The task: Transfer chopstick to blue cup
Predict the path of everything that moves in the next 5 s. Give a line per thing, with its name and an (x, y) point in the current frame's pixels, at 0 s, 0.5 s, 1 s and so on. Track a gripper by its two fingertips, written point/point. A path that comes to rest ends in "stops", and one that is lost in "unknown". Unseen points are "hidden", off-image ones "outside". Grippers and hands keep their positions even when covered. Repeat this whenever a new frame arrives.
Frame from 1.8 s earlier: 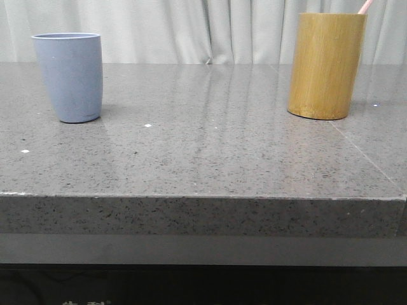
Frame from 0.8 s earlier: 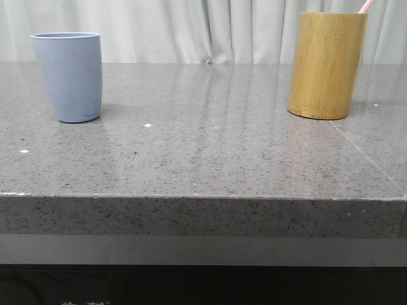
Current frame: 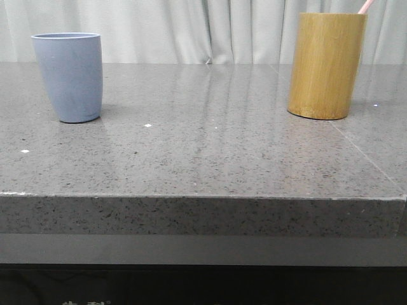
blue cup: (71, 76) (71, 76) (71, 76) (71, 76) (71, 76) (82, 67) (137, 58) (207, 55) (207, 70) (207, 76) (207, 76)
black gripper: outside outside outside outside (31, 60)/(56, 56) (46, 47)/(60, 45) (105, 37)/(115, 35) (178, 34)/(188, 32) (178, 50)/(192, 48) outside outside

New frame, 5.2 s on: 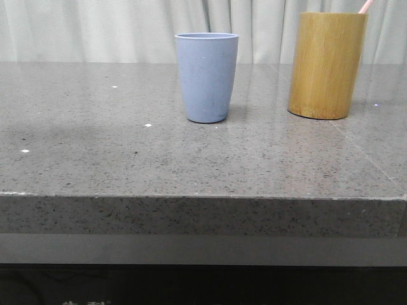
pink chopstick: (357, 19) (357, 19) (357, 19) (357, 19) (358, 17) (359, 14) hidden hidden (212, 14) (231, 20) (229, 25)

